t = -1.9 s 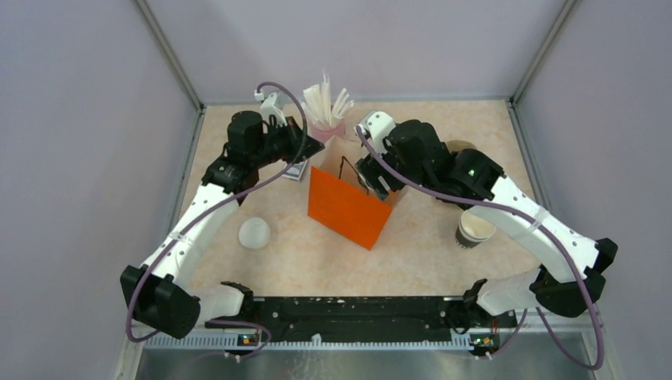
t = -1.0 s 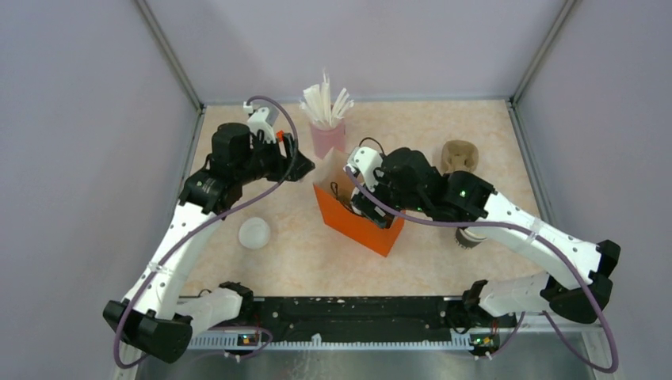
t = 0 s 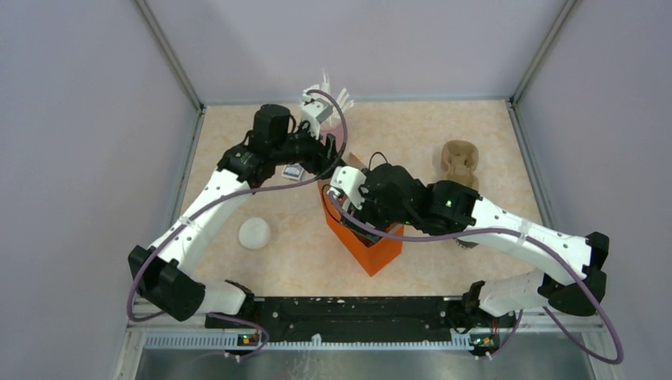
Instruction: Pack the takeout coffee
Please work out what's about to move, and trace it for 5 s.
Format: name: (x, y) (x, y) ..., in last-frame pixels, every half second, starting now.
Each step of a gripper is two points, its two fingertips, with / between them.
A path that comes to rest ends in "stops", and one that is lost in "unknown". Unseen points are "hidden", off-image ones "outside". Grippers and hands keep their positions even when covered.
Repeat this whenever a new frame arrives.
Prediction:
orange paper bag: (361, 216) (363, 215) (367, 214) (366, 214) (365, 213) (369, 182) (365, 197) (367, 207) (373, 209) (373, 205) (375, 196)
robot's left gripper: (332, 155)/(347, 166) (347, 156)/(347, 156) (342, 138)/(347, 140) (338, 144)/(351, 154) (347, 160)/(347, 160) (345, 145)/(345, 145) (332, 162)/(341, 166) (321, 182)/(333, 186) (324, 199)/(332, 202) (334, 201)/(334, 201) (337, 183)/(337, 183)
robot's right gripper: (356, 225)/(367, 197) (363, 222)/(374, 195) (371, 207)/(383, 179) (371, 209)/(383, 181) (374, 210)/(385, 182) (373, 194)/(385, 166) (375, 217)/(381, 189) (382, 229)/(386, 201) (390, 231)/(394, 203) (378, 221)/(381, 194) (382, 202)/(385, 176)

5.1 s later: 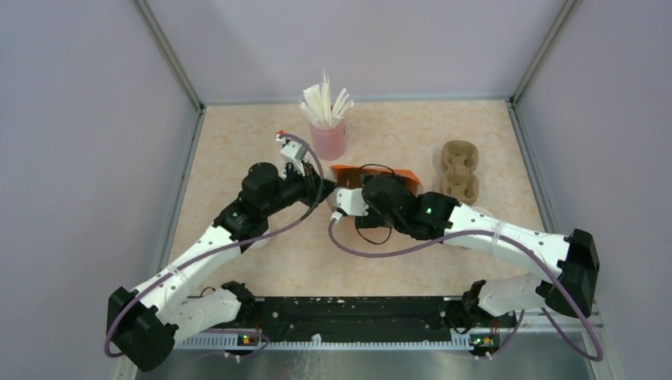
robot's left gripper: (336, 183)/(337, 184) (326, 198)/(337, 203) (335, 208)/(335, 208) (336, 208)/(336, 208) (337, 207)/(337, 207) (339, 210)/(339, 210) stops

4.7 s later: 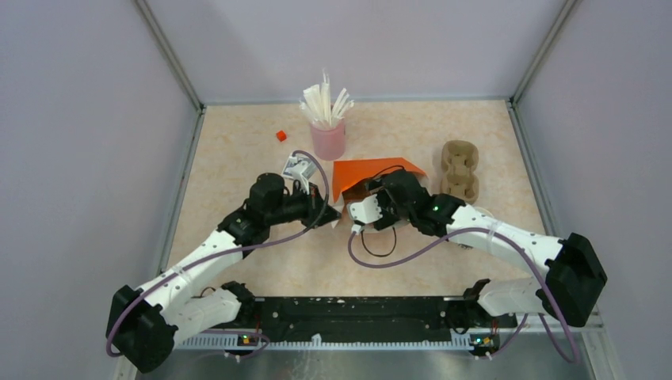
robot's left gripper: (341, 215)/(341, 215) (342, 215)/(342, 215) (342, 215)/(342, 215) (344, 214)/(344, 214) (344, 214)/(344, 214) (344, 214)/(344, 214) (344, 214)/(344, 214) (344, 213)/(344, 213) (348, 208)/(348, 208) (349, 202)/(349, 202) (350, 202)/(350, 202)
robot's right gripper: (389, 200)/(384, 177) (394, 201)/(387, 178) (391, 199)/(384, 176) (391, 195)/(386, 173) (390, 196)/(384, 174) (390, 196)/(386, 173) (390, 194)/(386, 172) (388, 193)/(385, 170) (394, 193)/(390, 169) (394, 192)/(391, 163) (396, 193)/(394, 169)

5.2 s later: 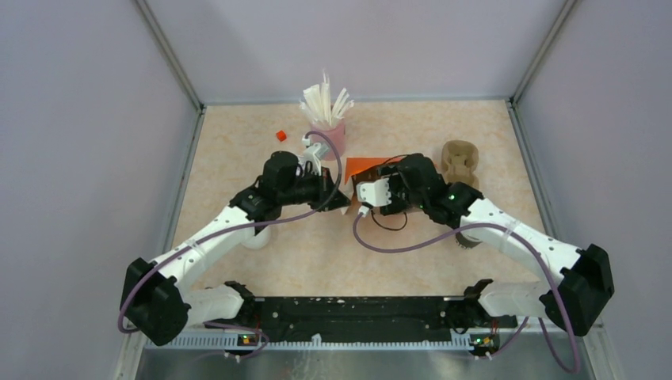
robot's left gripper: (350, 201)/(350, 201) (350, 202)/(350, 202) (351, 202)/(351, 202) (351, 202)/(351, 202) (351, 201)/(351, 201) (356, 191)/(356, 191) (358, 184)/(358, 184) (353, 177)/(357, 176) (340, 147)/(364, 137) (296, 104)/(322, 99) (289, 96)/(303, 93)
robot's right gripper: (396, 190)/(395, 167) (393, 185)/(393, 175) (396, 181)/(396, 173) (399, 177)/(400, 170) (398, 173)/(399, 165) (402, 172)/(404, 163) (402, 166)/(406, 157) (405, 144)/(413, 134) (406, 135)/(431, 119) (402, 153)/(435, 145) (421, 166)/(453, 158)

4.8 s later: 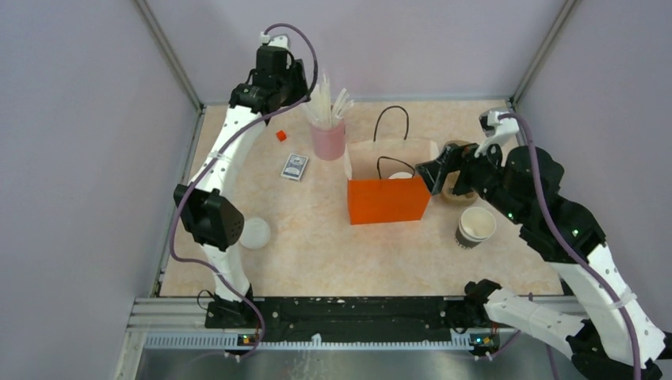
white wrapped straw: (317, 115) (317, 115) (317, 115) (317, 115) (315, 113) (313, 105) (310, 93) (330, 101) (362, 128) (376, 167) hidden
robot's left gripper: (290, 95)/(307, 92) (298, 105)/(306, 103) (303, 104)/(303, 104) (303, 97)/(303, 97) (301, 92)/(301, 92) (296, 72)/(296, 72) (286, 65)/(286, 65) (292, 69)/(292, 69) (339, 100)/(339, 100) (382, 129)/(384, 128) (346, 112)/(368, 109)
robot's right gripper: (417, 164)/(449, 156) (420, 165)/(452, 158) (417, 164)/(449, 157) (417, 162)/(448, 155) (416, 162)/(446, 154) (374, 126)/(404, 105) (371, 114)/(400, 92) (410, 104)/(446, 86) (422, 111)/(458, 95) (430, 120)/(468, 104) (415, 132)/(449, 121)

